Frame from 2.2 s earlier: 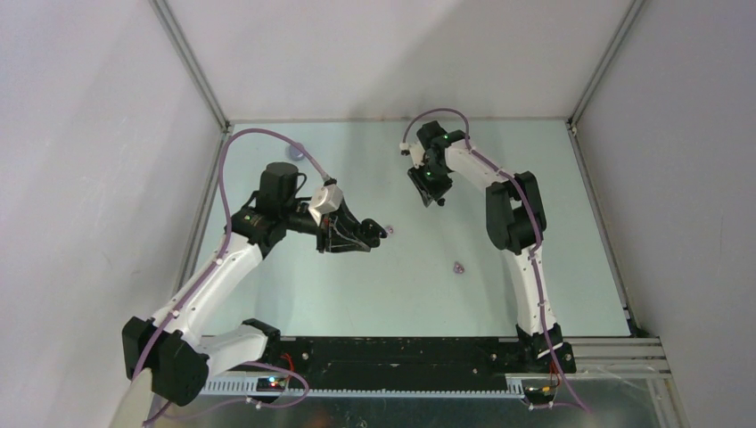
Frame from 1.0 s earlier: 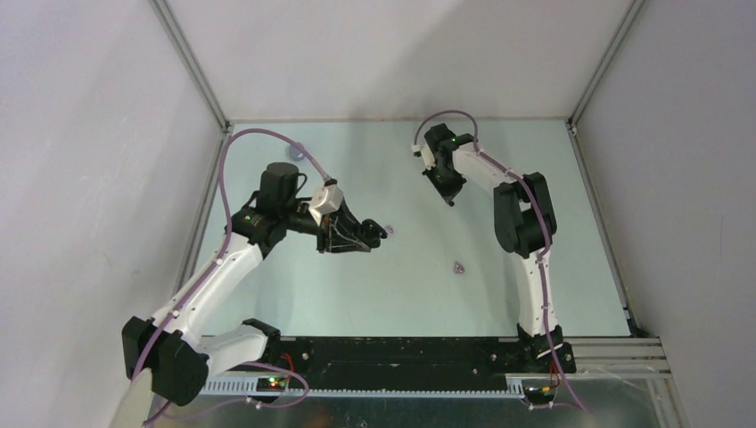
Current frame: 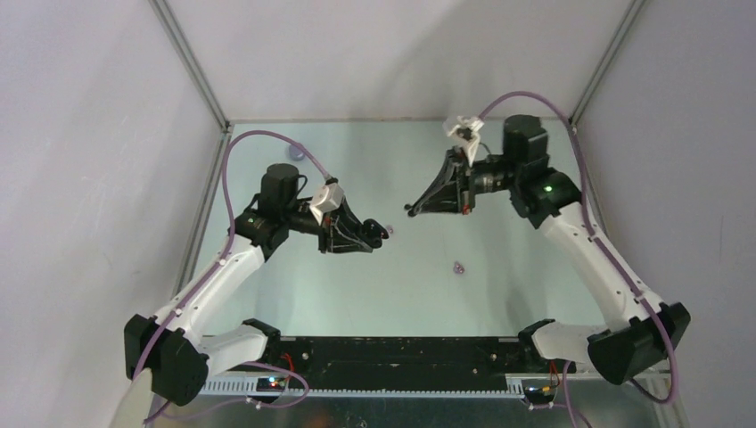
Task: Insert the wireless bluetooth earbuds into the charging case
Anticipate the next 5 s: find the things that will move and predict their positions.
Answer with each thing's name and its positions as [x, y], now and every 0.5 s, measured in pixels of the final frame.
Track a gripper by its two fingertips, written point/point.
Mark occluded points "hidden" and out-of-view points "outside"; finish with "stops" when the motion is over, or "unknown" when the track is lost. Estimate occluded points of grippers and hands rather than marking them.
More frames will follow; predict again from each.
black earbud: [409, 209] [386, 233] [374, 240] [373, 241] [374, 241] [375, 240] [372, 239] [371, 240] [373, 240] hidden hidden
robot's right gripper: [414, 207]/[414, 207] [388, 232]/[388, 232] [369, 242]/[369, 242] stops

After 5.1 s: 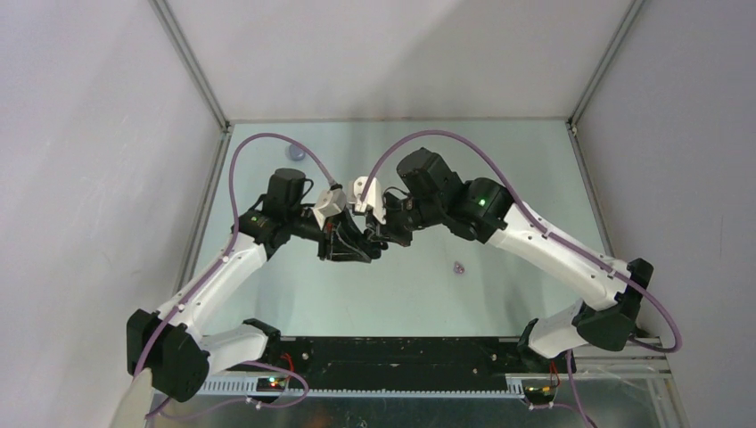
robot's left gripper: [374, 252]/[372, 259] [375, 250]/[372, 258] [375, 250]/[373, 258] [375, 250]/[373, 258] [375, 250]/[373, 258] [375, 250]/[373, 258] [378, 239]/[376, 246] stops
robot's right gripper: [368, 237]/[368, 237] [378, 232]/[378, 232] [370, 244]/[370, 244] [373, 245]/[373, 245] [384, 226]/[384, 225] [379, 242]/[379, 242] [375, 254]/[375, 254] [376, 247]/[376, 238] [375, 233]/[377, 224] [375, 224]/[375, 224] [371, 224]/[372, 223]

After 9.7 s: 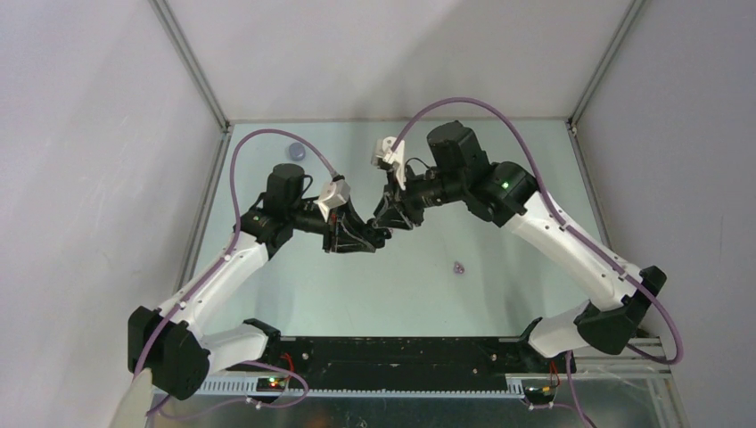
black charging case: [377, 233] [377, 233] [375, 238] [376, 236] [379, 225] [377, 222] [377, 222] [376, 223] [376, 224] [403, 207] [441, 190]
robot's left gripper: [378, 241]/[376, 248] [378, 242]/[376, 249] [378, 244]/[376, 251] [378, 241]/[377, 248] [383, 230]/[382, 236] [384, 227]/[383, 234] [384, 227]/[384, 234] [384, 230]/[383, 237] [384, 219]/[383, 245] [377, 211]/[381, 239] [369, 203]/[376, 231]
robot's right gripper: [373, 223]/[374, 215] [383, 212]/[383, 212] [382, 235]/[382, 235] [412, 203]/[418, 187] [387, 235]/[388, 215] [380, 233]/[381, 222] [383, 234]/[384, 223] [382, 234]/[383, 226] [382, 236]/[382, 229] [410, 216]/[412, 209] [448, 196]/[450, 191]

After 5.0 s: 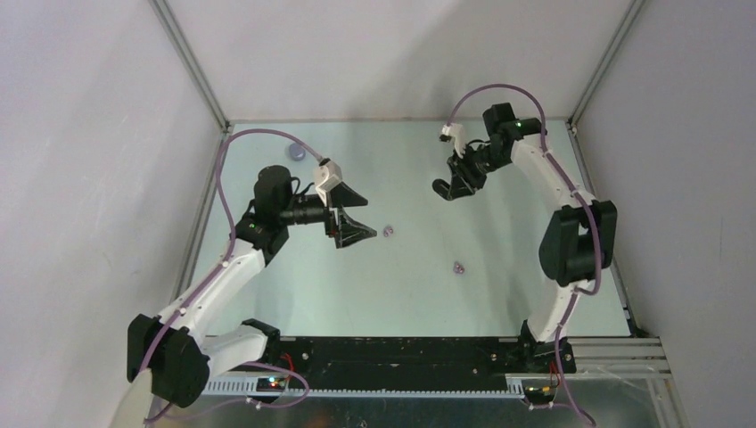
black charging case: [443, 189] [434, 202] [376, 199] [363, 215] stops
robot's left gripper: [369, 203]/[376, 231] [368, 204]/[375, 232] [354, 200]/[359, 236] [354, 202]/[359, 238] [356, 203]/[359, 238] [357, 203]/[360, 238] [331, 171]/[351, 195] [290, 129]/[321, 128] [287, 146]/[313, 136] [296, 159]/[315, 148] [293, 158]/[308, 146]
robot's right gripper: [449, 196]/[452, 192] [440, 208]/[443, 203] [381, 204]/[382, 200] [370, 218]/[371, 214] [369, 221]/[371, 215] [371, 217]/[376, 204] [391, 196]/[403, 172] [429, 188]/[448, 162] [438, 186]/[460, 162] stops

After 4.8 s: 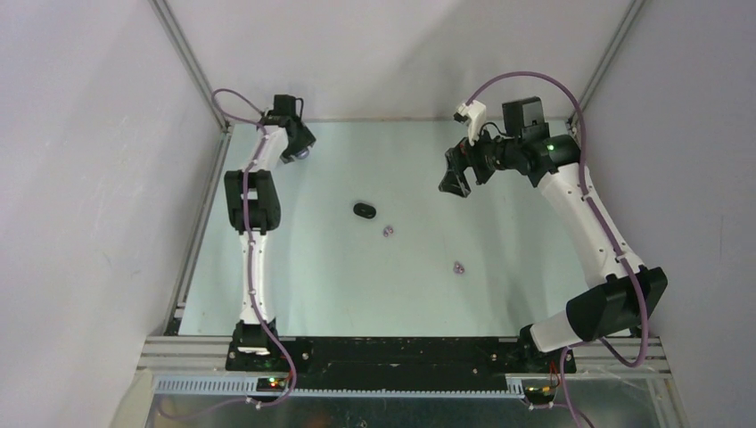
lavender charging case: [300, 150] [299, 150] [297, 149] [300, 152] [303, 155] [304, 155] [305, 154] [307, 153] [347, 164] [404, 185] [429, 215]
robot's left gripper: [293, 159]/[310, 146] [295, 156]/[307, 146] [294, 155]/[304, 147] [320, 176]/[334, 170] [299, 155]/[323, 144] [296, 159]/[319, 145] [299, 160]/[316, 148] [303, 159]/[313, 152] [334, 165]/[346, 161] [402, 185]/[412, 189] [429, 234]/[435, 243]
robot's right gripper: [440, 187]/[459, 165] [438, 189]/[457, 167] [438, 189]/[456, 168] [431, 192]/[448, 170] [423, 200]/[440, 176] [424, 201]/[441, 177] [427, 200]/[443, 177] [427, 201]/[442, 179] [424, 201]/[439, 178] [435, 194]/[454, 170] [474, 167]/[502, 149]

